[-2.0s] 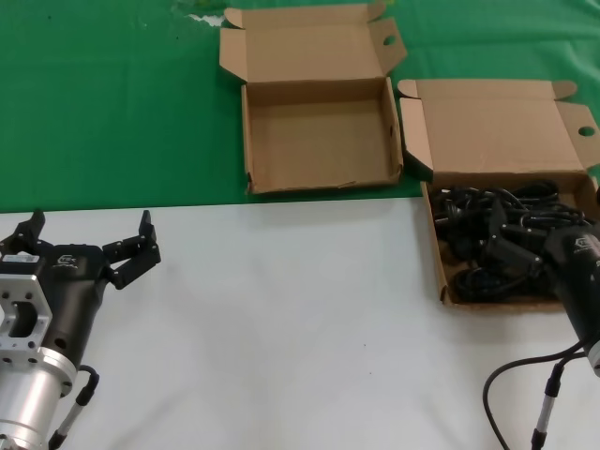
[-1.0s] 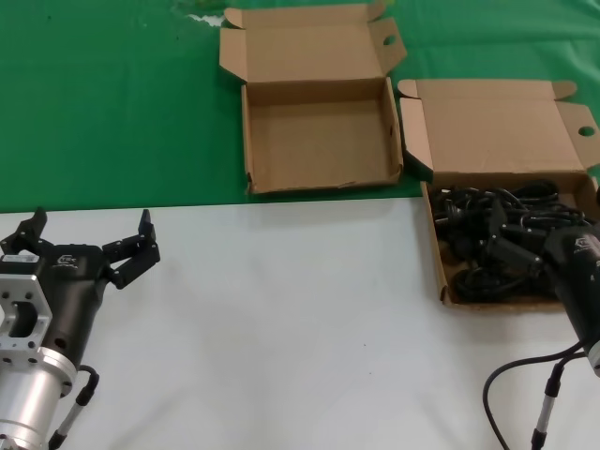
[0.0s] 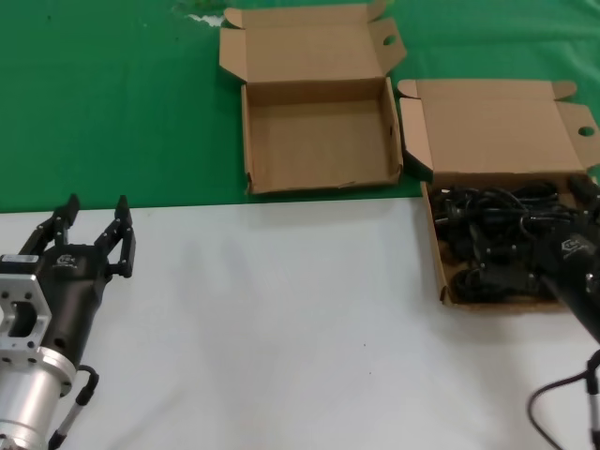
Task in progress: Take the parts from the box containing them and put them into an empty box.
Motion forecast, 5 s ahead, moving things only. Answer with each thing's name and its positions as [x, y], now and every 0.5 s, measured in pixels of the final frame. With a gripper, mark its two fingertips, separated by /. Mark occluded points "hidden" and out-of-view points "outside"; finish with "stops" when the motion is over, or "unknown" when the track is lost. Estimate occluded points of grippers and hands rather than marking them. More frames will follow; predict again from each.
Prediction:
black bundled power cord: [509, 216] [509, 216] [509, 216] [509, 216] [509, 216] [509, 215] [511, 213] [511, 191] [511, 165] [452, 132] [368, 114]
robot's left gripper: [73, 199]/[122, 200] [89, 197]/[109, 197] [96, 196]/[102, 196] stops
robot's right gripper: [478, 226]/[570, 181] [497, 255]/[549, 167] [532, 266]/[542, 172] [529, 260]/[529, 172] [533, 250]/[533, 171] [534, 242]/[533, 188] [534, 228]/[533, 207] [540, 220]/[540, 208] [535, 175]/[536, 163] [465, 136]/[466, 124] [379, 116]/[379, 104]

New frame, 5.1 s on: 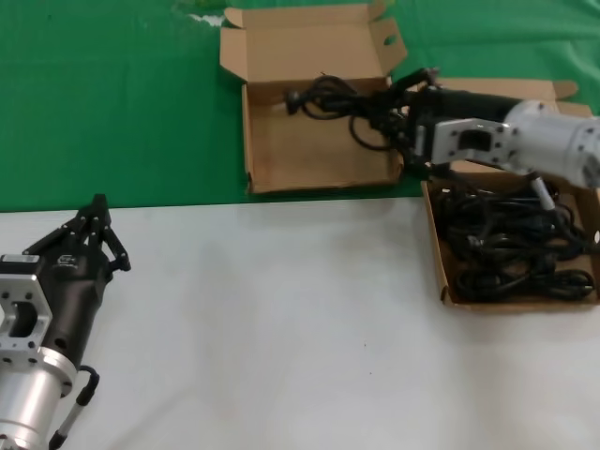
black bundled power cord: [351, 112] [338, 117] [325, 123] [315, 129] [316, 139] stops
robot's left gripper: [96, 196]/[102, 196] [96, 196]/[102, 196] [96, 196]/[102, 196] [96, 196]/[102, 196] [96, 196]/[102, 196] [96, 196]/[102, 196] [92, 196]/[106, 197] [79, 198]/[118, 199] [57, 204]/[135, 205] [43, 209]/[144, 211] [41, 210]/[146, 212]
robot's right gripper: [365, 114]/[366, 102] [319, 114]/[319, 102] [319, 124]/[318, 113] [322, 129]/[321, 115] [330, 129]/[330, 94] [352, 105]/[361, 43] [365, 127]/[391, 47] [387, 151]/[437, 77] [415, 170]/[484, 112] [447, 187]/[533, 147] [486, 201]/[583, 182]

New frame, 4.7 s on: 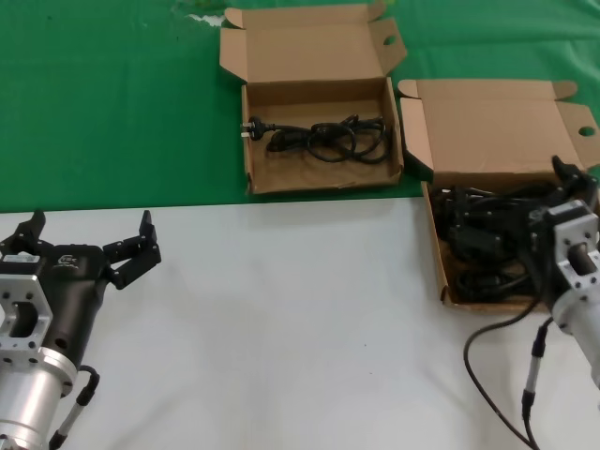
robot's right gripper: [462, 193]/[553, 161] [497, 204]/[596, 191] stops

